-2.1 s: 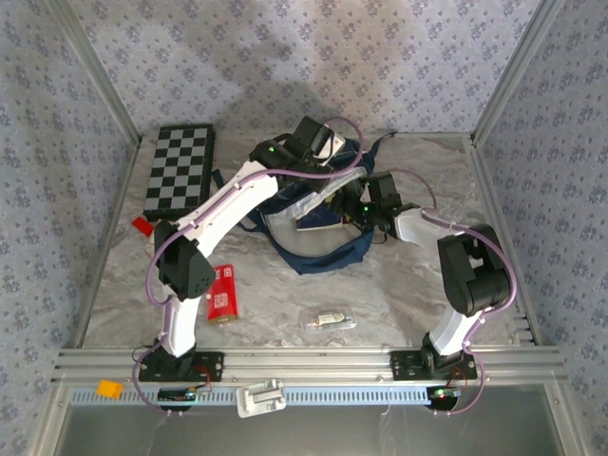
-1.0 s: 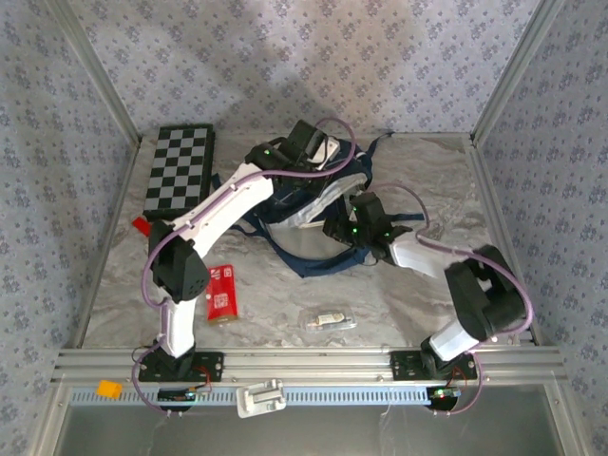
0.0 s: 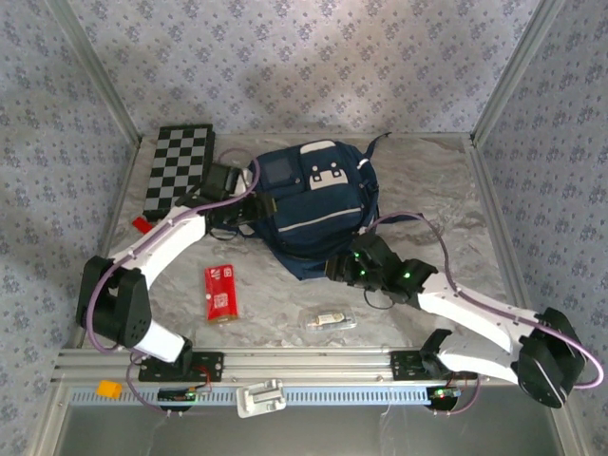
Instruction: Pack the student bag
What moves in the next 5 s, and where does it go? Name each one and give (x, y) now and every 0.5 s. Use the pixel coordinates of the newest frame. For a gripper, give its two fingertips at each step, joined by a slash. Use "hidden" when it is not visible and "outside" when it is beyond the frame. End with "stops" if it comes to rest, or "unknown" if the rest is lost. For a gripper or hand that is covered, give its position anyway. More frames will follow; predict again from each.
navy blue backpack: (314, 204) (314, 204) (313, 204) (319, 202) (333, 200) stops
robot's left gripper: (254, 214)/(272, 208) (240, 211)/(254, 202) (250, 199)/(254, 196) (266, 206)/(266, 206) (292, 229)/(292, 228) (296, 230)/(296, 229) (299, 231)/(299, 231) (300, 232)/(300, 232) (300, 232)/(300, 231) (299, 232)/(300, 232) (290, 226)/(290, 226)
robot's right gripper: (330, 268)/(347, 271) (317, 269)/(334, 273) (314, 269)/(332, 273) (345, 239)/(364, 248) (360, 223)/(384, 231) (318, 261)/(334, 261) (309, 251)/(323, 252) (319, 245)/(326, 246) (319, 242)/(328, 244) (320, 242)/(324, 243) (324, 250)/(324, 250)

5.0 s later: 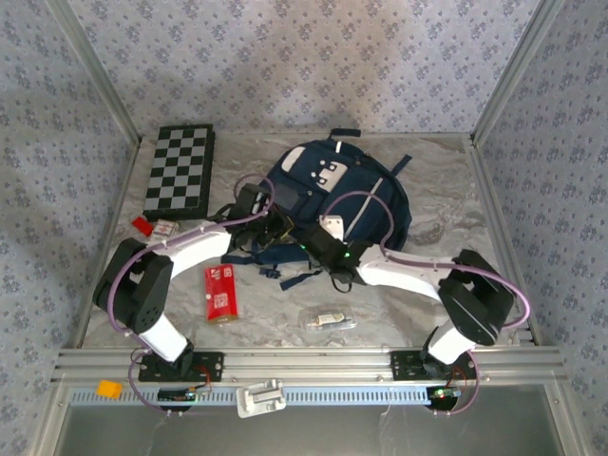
robot's left gripper: (290, 226)/(290, 226) (280, 216)/(280, 216) (280, 217)/(280, 217) (279, 204)/(279, 204) (272, 201)/(280, 194) (298, 238)/(307, 227) (315, 245)/(319, 239) (314, 239)/(314, 239) (285, 223)/(285, 223) (263, 219)/(271, 211) (284, 247)/(295, 235)
robot's right gripper: (324, 250)/(325, 250) (351, 261)/(351, 261) (350, 259)/(353, 259) (353, 253)/(353, 253) (334, 256)/(335, 256) (333, 257)/(333, 257) (333, 258)/(333, 258) (339, 261)/(339, 261) (349, 263)/(349, 263) (315, 260)/(316, 260) (313, 260)/(314, 260)

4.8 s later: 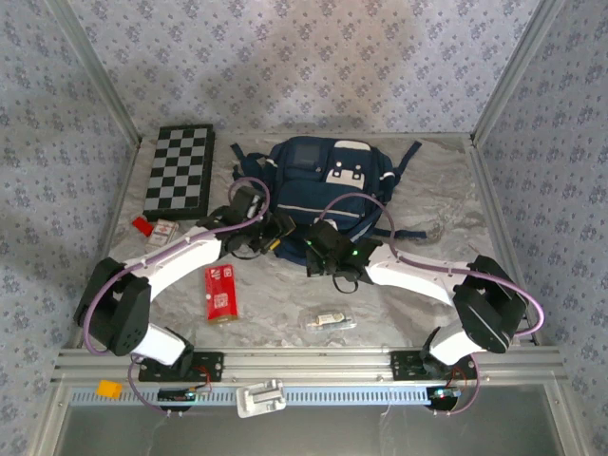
navy blue backpack: (326, 198) (326, 198) (322, 198) (320, 198) (319, 199) (318, 199) (317, 200) stops
robot's left gripper: (278, 239)/(290, 228) (289, 243)/(293, 239) (273, 230)/(273, 230) (252, 216)/(252, 216) (255, 246)/(267, 232) (290, 256)/(295, 250) (279, 242)/(279, 242) (274, 243)/(275, 242) (282, 240)/(292, 232) (290, 248)/(300, 242) (286, 254)/(296, 248)
robot's right gripper: (314, 260)/(314, 260) (313, 260)/(313, 260) (330, 259)/(331, 259) (330, 261)/(330, 261) (320, 263)/(321, 263) (320, 264)/(320, 264) (336, 256)/(336, 256) (351, 250)/(352, 250) (343, 229)/(358, 233) (324, 212)/(337, 216) (323, 216)/(335, 218)

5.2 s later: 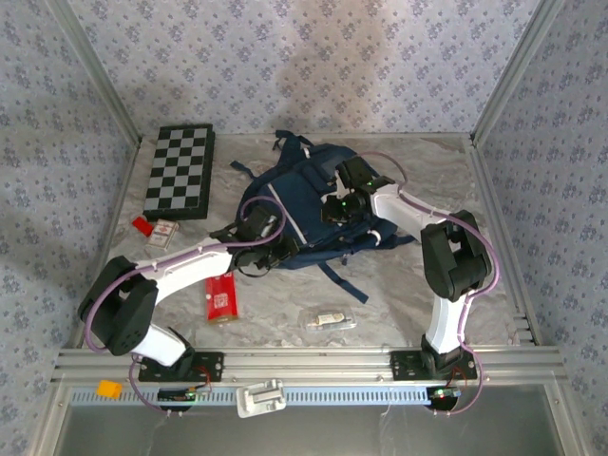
navy blue backpack: (314, 203) (316, 205) (329, 210) (327, 210) stops
robot's left gripper: (283, 256)/(293, 250) (271, 253)/(280, 247) (264, 231)/(280, 223) (283, 240)/(308, 236) (303, 242)/(334, 241) (305, 240)/(336, 236) (306, 239)/(328, 239) (312, 235)/(332, 240) (322, 232)/(335, 234) (327, 238)/(337, 239) (328, 233)/(337, 232)
robot's right gripper: (326, 218)/(332, 219) (323, 211)/(323, 211) (328, 203)/(328, 203) (333, 204)/(334, 204) (335, 201)/(335, 201) (334, 199)/(335, 200) (334, 198)/(335, 198) (335, 196)/(335, 196) stops

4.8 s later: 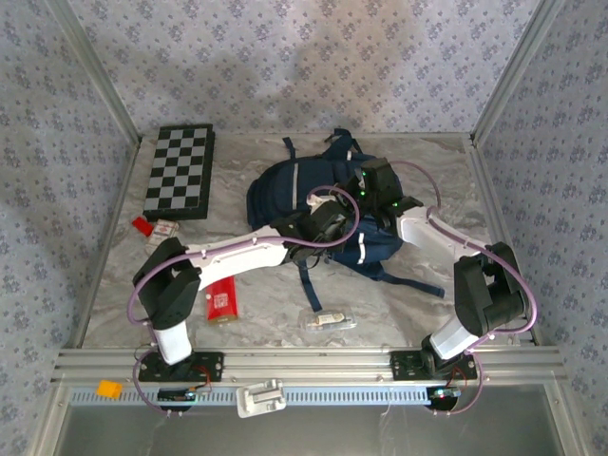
navy blue backpack: (325, 208) (325, 207) (324, 208) (323, 209) (323, 209) (326, 208) (329, 199) (326, 195) stops
robot's left gripper: (329, 234)/(339, 234) (330, 227)/(335, 227) (324, 226)/(324, 226) (306, 230)/(308, 230) (310, 226)/(310, 226) (295, 228)/(295, 228) (298, 230)/(298, 230) (313, 230)/(313, 230) (311, 233)/(311, 233) (307, 233)/(307, 233) (289, 238)/(289, 238)
robot's right gripper: (333, 192)/(333, 193) (332, 191)/(332, 191) (332, 191)/(332, 191) (330, 194)/(330, 194) (330, 194)/(330, 194) (336, 195)/(336, 196) (337, 189)/(338, 189) (335, 188)/(347, 195) (328, 215)/(337, 225) (331, 216)/(331, 217) (354, 216)/(354, 216)

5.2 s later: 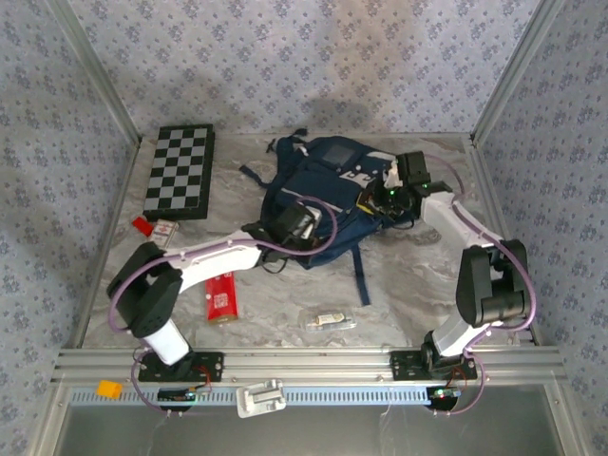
navy blue backpack: (327, 195) (318, 202) (317, 202) (321, 202) (327, 200) (327, 200) (327, 200) stops
robot's left gripper: (310, 246)/(310, 246) (339, 245)/(339, 245) (339, 244)/(339, 244) (334, 242)/(334, 242) (301, 239)/(301, 239) (305, 240)/(305, 240) (304, 240)/(304, 240) (294, 223)/(294, 223) (281, 206)/(281, 206) (268, 205)/(277, 207) (214, 250)/(233, 244)
robot's right gripper: (359, 203)/(359, 203) (357, 201)/(367, 210) (350, 222)/(355, 229) (357, 221)/(357, 221) (373, 197)/(373, 198) (347, 209)/(354, 218) (341, 221)/(341, 221) (355, 206)/(355, 206) (356, 208)/(356, 209) (348, 211)/(354, 217) (320, 254)/(335, 258)

